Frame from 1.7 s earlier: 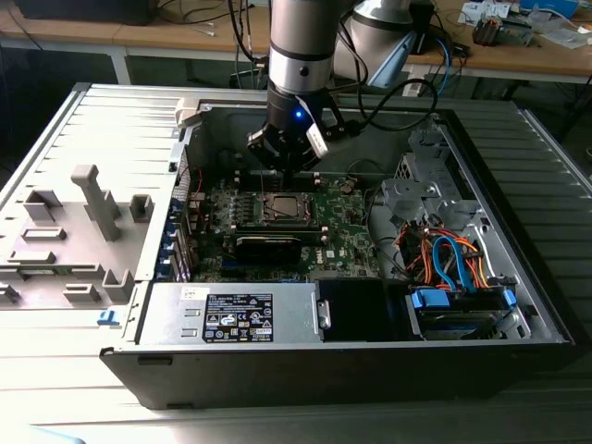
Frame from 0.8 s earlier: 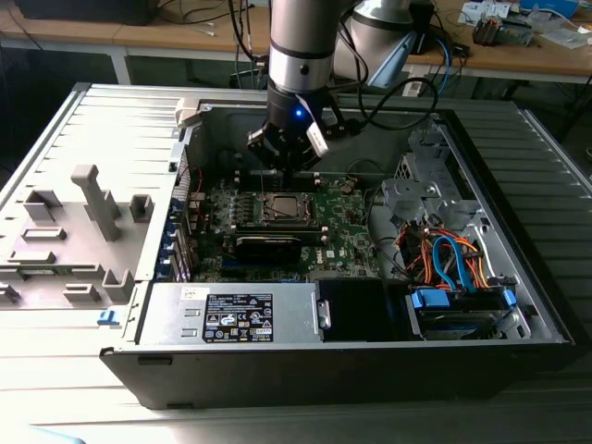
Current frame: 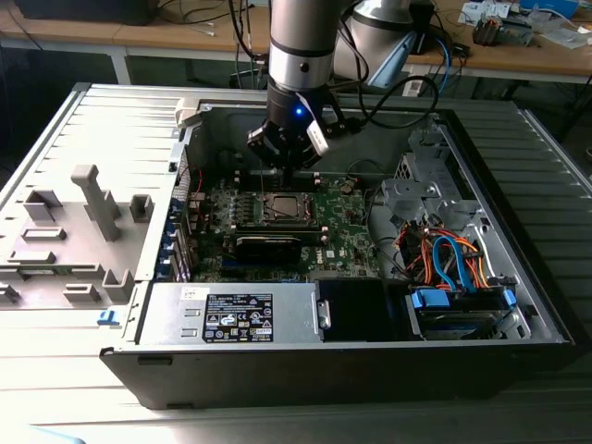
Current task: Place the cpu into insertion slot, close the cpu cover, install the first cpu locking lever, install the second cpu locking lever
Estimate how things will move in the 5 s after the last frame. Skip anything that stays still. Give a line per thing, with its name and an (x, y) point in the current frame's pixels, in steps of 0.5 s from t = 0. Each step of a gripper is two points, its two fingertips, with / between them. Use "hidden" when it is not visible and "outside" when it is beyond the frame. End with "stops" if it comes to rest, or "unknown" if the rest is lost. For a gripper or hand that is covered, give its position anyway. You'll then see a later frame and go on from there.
gripper: (286, 185)/(286, 185) (286, 184)/(286, 184) (286, 183)/(286, 183) (286, 183)/(285, 183) (285, 183)/(285, 183) (285, 183)/(285, 183) (284, 183)/(284, 183) (280, 183)/(280, 183) (273, 182)/(273, 182) stops

